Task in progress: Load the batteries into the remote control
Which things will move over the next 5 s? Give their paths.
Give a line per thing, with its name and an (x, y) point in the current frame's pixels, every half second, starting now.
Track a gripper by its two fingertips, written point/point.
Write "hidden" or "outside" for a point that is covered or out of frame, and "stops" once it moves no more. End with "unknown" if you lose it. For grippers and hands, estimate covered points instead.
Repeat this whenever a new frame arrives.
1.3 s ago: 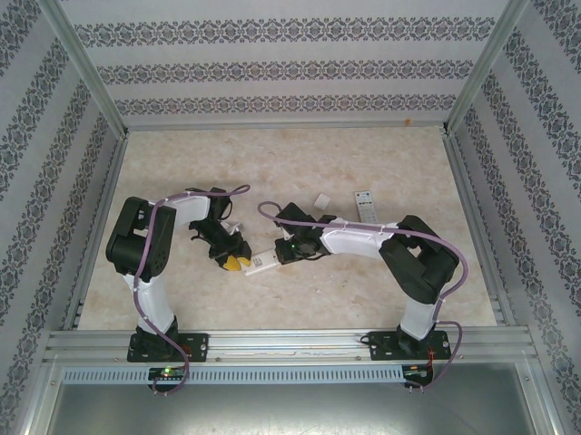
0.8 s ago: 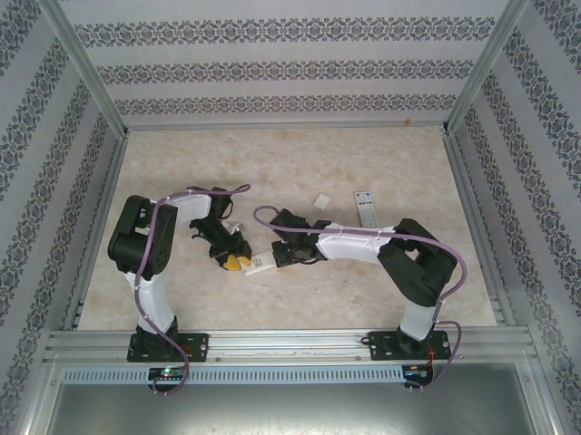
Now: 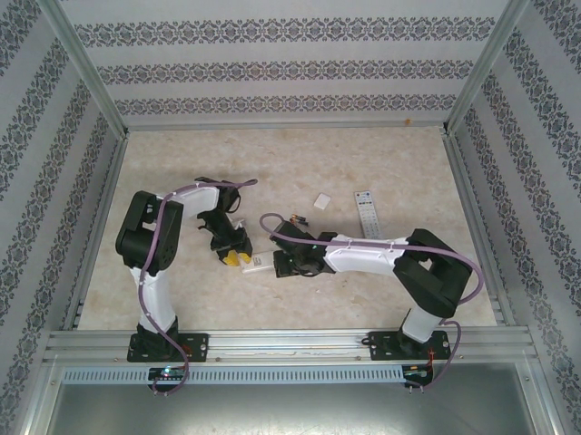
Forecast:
black and copper battery: hidden hidden hidden (263, 275) hidden hidden hidden (271, 264) stops
robot's left gripper: (237, 264)/(247, 261) (232, 255)/(247, 252) (234, 249)/(249, 246) (229, 236)/(246, 231) (230, 231)/(247, 227) (224, 243)/(242, 237) (228, 252)/(244, 246) (232, 255)/(246, 249) (232, 258)/(245, 252) stops
robot's right gripper: (281, 266)/(283, 266) (282, 258)/(288, 258) (270, 266)/(278, 266) (264, 277)/(271, 277) (261, 276)/(267, 276) (269, 262)/(274, 263) (267, 262)/(275, 262) (269, 261)/(276, 262) (270, 267)/(275, 267) stops

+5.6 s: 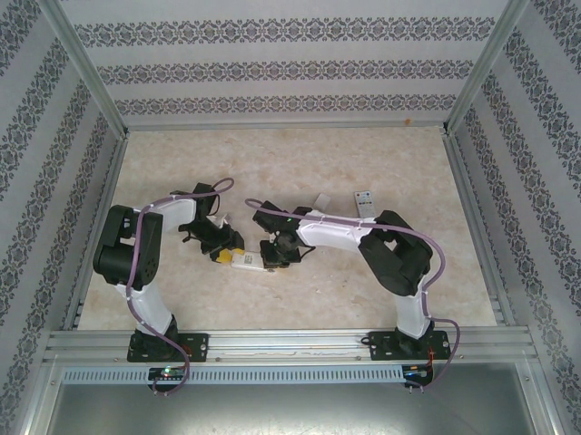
robot's left gripper: (234, 260)/(244, 254) (234, 261)/(244, 255) (233, 260)/(245, 253) (233, 259)/(246, 253) (232, 258)/(251, 250) (222, 237)/(247, 229) (220, 242)/(245, 234) (220, 243)/(246, 235) (216, 236)/(243, 230) (213, 227)/(241, 225) (212, 230)/(240, 227)
robot's right gripper: (268, 267)/(271, 267) (268, 267)/(270, 267) (267, 266)/(272, 266) (266, 264)/(274, 263) (265, 232)/(276, 232) (284, 217)/(295, 216) (291, 226)/(298, 225) (289, 226)/(291, 226) (311, 255)/(311, 254) (320, 276)/(319, 274) (318, 277)/(314, 268)

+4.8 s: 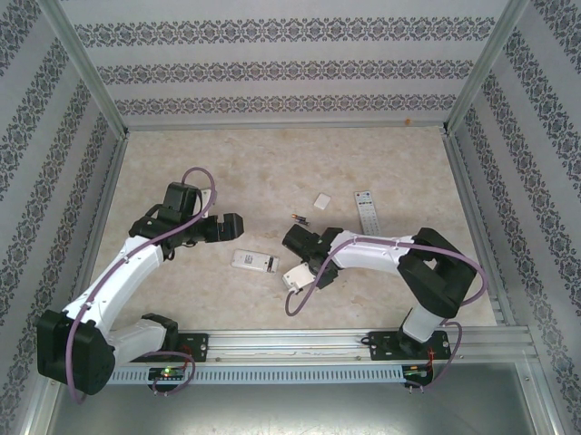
black and copper battery: hidden hidden (316, 275) (317, 275) (273, 247) (277, 256) (275, 265) stops
robot's left gripper: (212, 229)/(240, 227) (214, 231)/(242, 228) (220, 236)/(248, 234) (221, 236)/(248, 234) (225, 247)/(249, 241) (233, 256)/(252, 249) (234, 260)/(253, 253) stops
robot's right gripper: (320, 277)/(315, 269) (297, 250)/(304, 245) (322, 271)/(329, 277) (319, 271)/(322, 275) (274, 241)/(275, 241) (278, 252)/(279, 252) (277, 260)/(278, 261) (276, 260)/(278, 261) (276, 260)/(277, 260) (276, 259)/(277, 260) (270, 254)/(271, 255)

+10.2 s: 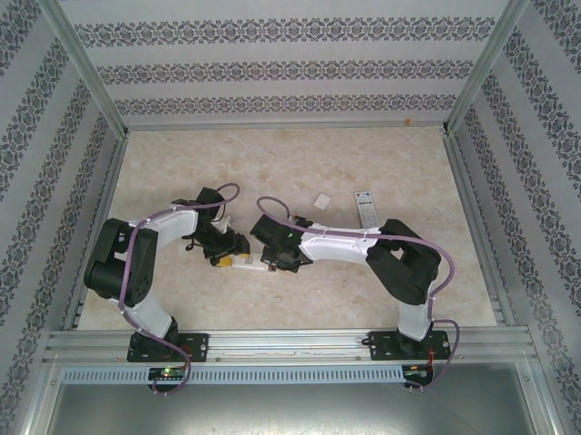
robot's left gripper: (233, 263)/(248, 257) (233, 263)/(248, 256) (229, 248)/(248, 240) (218, 228)/(243, 224) (215, 231)/(243, 228) (217, 233)/(244, 229) (216, 231)/(243, 227) (213, 217)/(240, 214) (205, 222)/(231, 213) (200, 229)/(225, 216) (200, 231)/(225, 218)
robot's right gripper: (275, 260)/(277, 261) (273, 261)/(275, 262) (278, 233)/(291, 235) (320, 194)/(344, 176) (313, 198)/(331, 183) (316, 211)/(327, 197) (320, 209)/(328, 198) (289, 272)/(290, 256) (275, 268)/(277, 252) (271, 272)/(273, 255) (270, 274)/(274, 253)

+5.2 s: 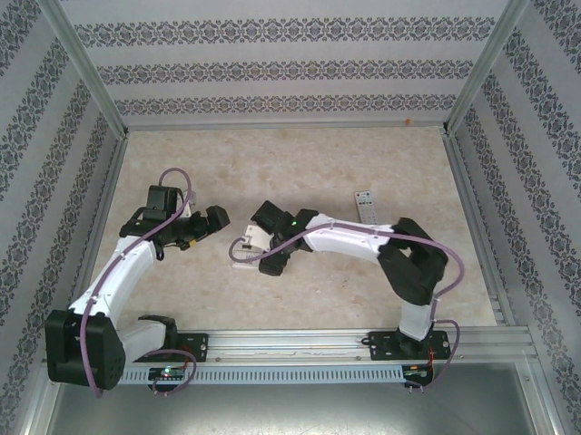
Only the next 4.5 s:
white remote control with QR label: (255, 261) (255, 261) (255, 261) (255, 262) (255, 262) (255, 262) (253, 260) (239, 242) (226, 226) (228, 228)
small white battery cover: hidden (271, 264) (271, 264) (271, 264) (271, 265) hidden hidden hidden (233, 241) (234, 242)
robot's left gripper: (203, 234)/(227, 221) (214, 249)/(232, 240) (217, 251)/(234, 244) (230, 260)/(242, 256) (231, 257)/(249, 249) (206, 236)/(227, 217) (202, 247)/(223, 226) (204, 232)/(219, 210) (216, 211)/(219, 205) (218, 220)/(221, 215)
robot's right gripper: (266, 266)/(273, 243) (271, 258)/(287, 255) (271, 261)/(284, 261) (267, 263)/(278, 263) (261, 261)/(284, 256) (260, 276)/(268, 249) (255, 275)/(259, 257) (241, 245)/(251, 234) (220, 228)/(233, 225) (216, 230)/(229, 228)

